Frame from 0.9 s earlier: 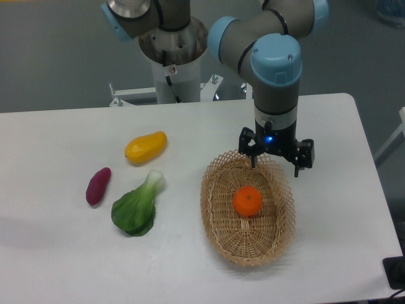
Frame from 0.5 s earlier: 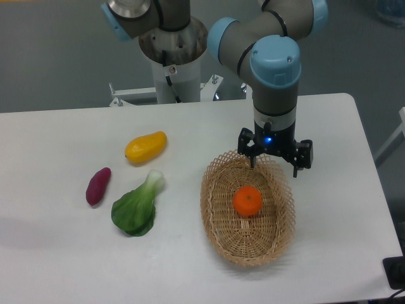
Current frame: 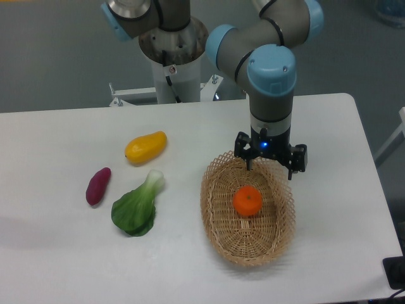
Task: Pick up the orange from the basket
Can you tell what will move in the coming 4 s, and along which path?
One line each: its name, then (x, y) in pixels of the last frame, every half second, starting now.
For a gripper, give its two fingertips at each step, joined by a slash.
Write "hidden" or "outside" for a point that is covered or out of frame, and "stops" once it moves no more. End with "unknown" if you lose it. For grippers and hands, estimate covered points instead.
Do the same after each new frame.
orange: (247, 201) (247, 201) (247, 201) (247, 201) (247, 201) (247, 202) (260, 197) (272, 193) (282, 189)
gripper: (288, 177)/(250, 168) (276, 184)/(241, 175) (264, 198)/(231, 190) (264, 201)/(231, 193) (263, 202)/(232, 194) (260, 203)/(234, 196) (261, 204)/(238, 198) (286, 212)/(259, 207) (298, 187)/(270, 179)

